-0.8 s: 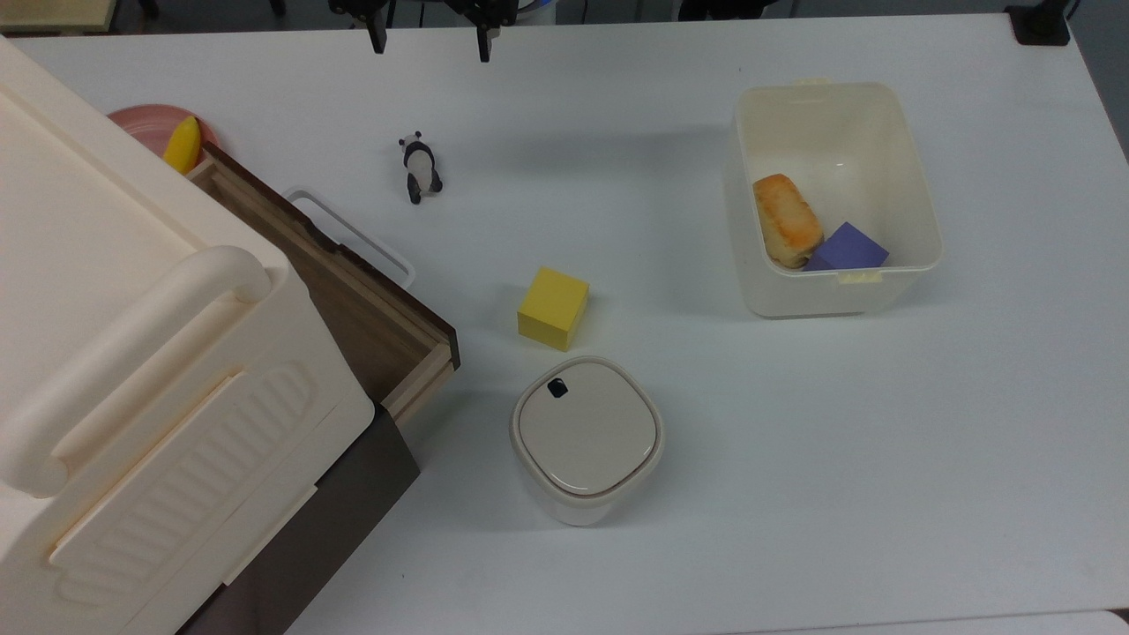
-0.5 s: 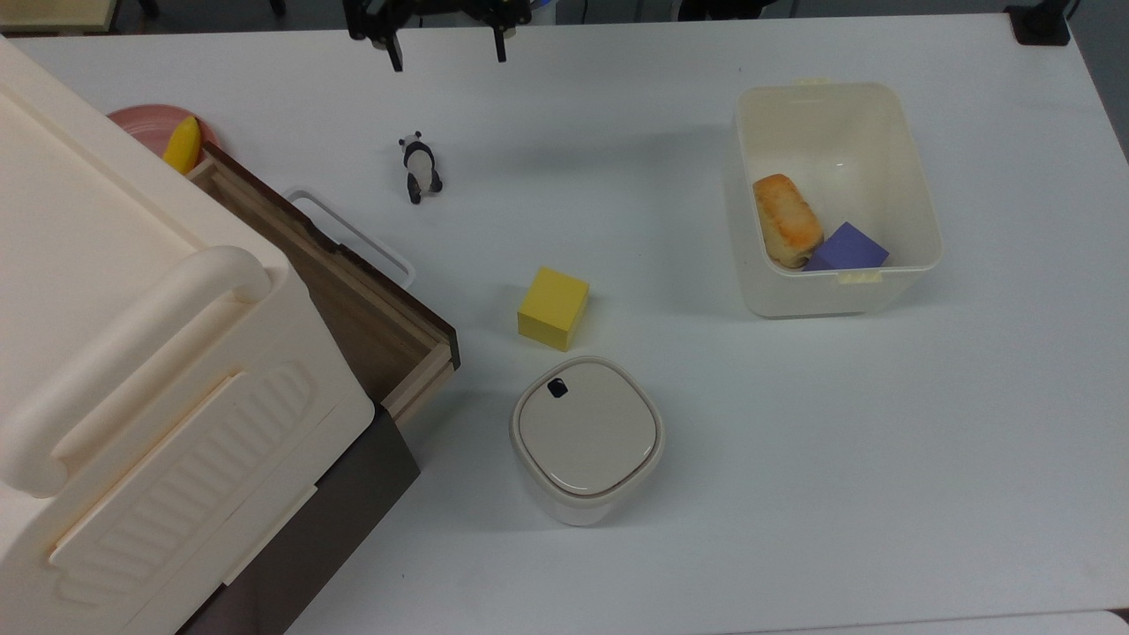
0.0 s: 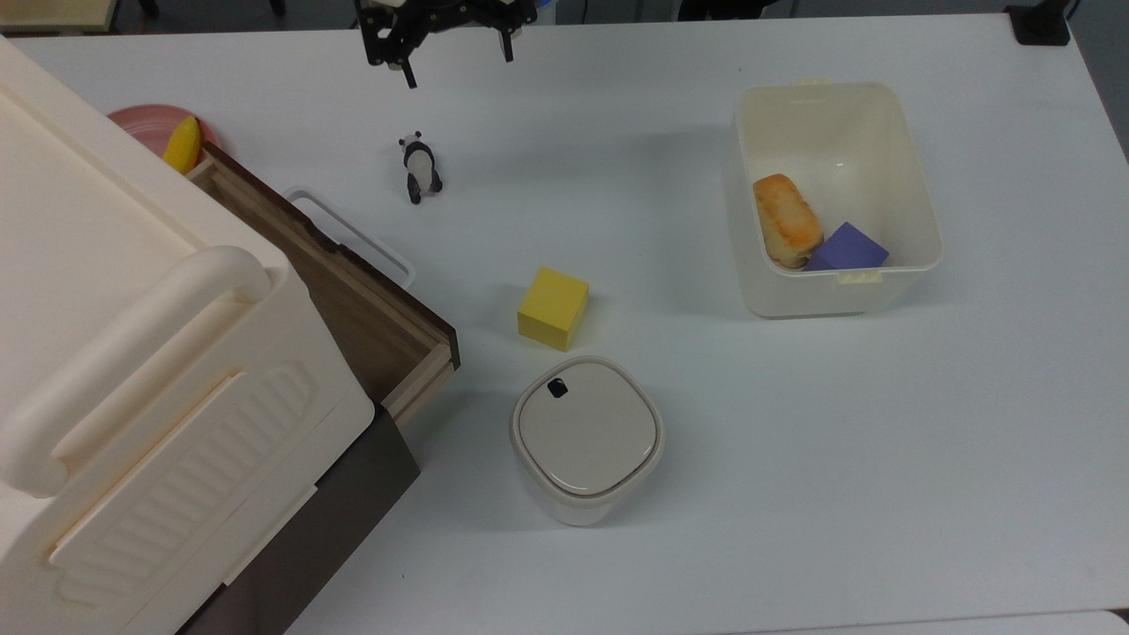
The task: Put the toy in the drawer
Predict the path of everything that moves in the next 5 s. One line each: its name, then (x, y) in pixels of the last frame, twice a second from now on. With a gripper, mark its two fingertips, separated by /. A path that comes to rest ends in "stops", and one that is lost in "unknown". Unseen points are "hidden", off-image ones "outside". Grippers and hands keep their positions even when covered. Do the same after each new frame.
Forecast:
black and white toy panda: (420, 168) (420, 168) (420, 168) (420, 168) (420, 168) (418, 168) (421, 179) (450, 201) (415, 197) (312, 191) (276, 200)
gripper: (415, 80)/(503, 56) (410, 82)/(497, 63) (382, 108)/(464, 100) (385, 128)/(460, 127) (378, 153)/(451, 152) (385, 170)/(439, 168) (392, 177)/(423, 175) (440, 207)/(476, 208) (399, 206)/(439, 210) (288, 206)/(330, 214) (261, 216)/(303, 224)

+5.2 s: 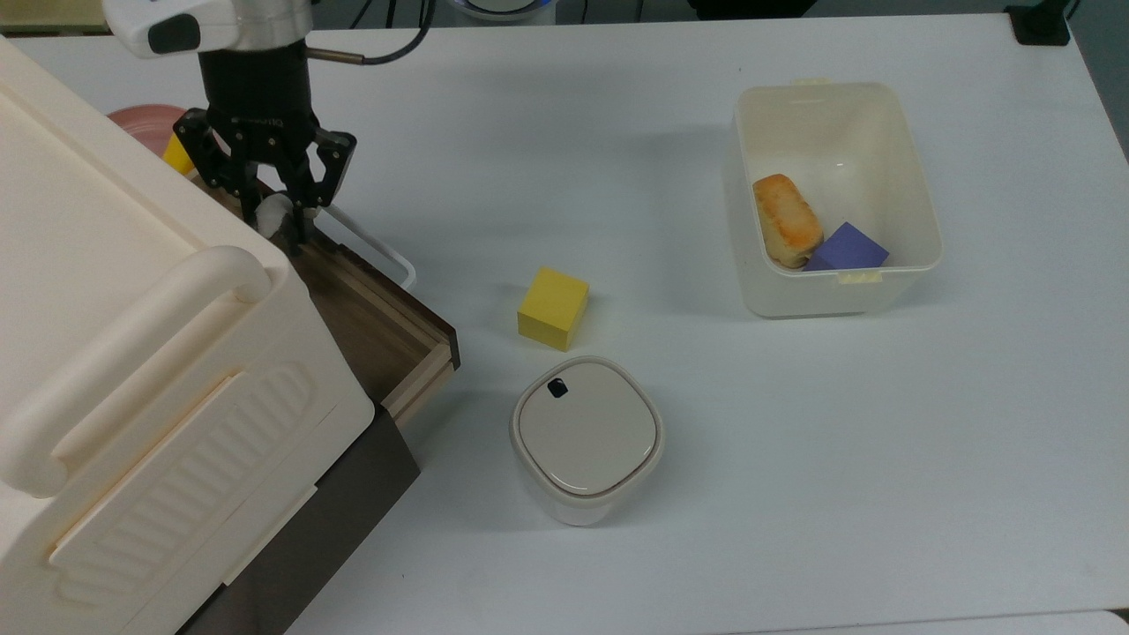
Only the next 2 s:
black and white toy panda: (277, 212) (272, 235) (314, 296) stops
gripper: (259, 229)/(302, 236) (246, 240)/(294, 249) (227, 230)/(311, 246) (265, 194)/(358, 214) (361, 114)/(452, 133)

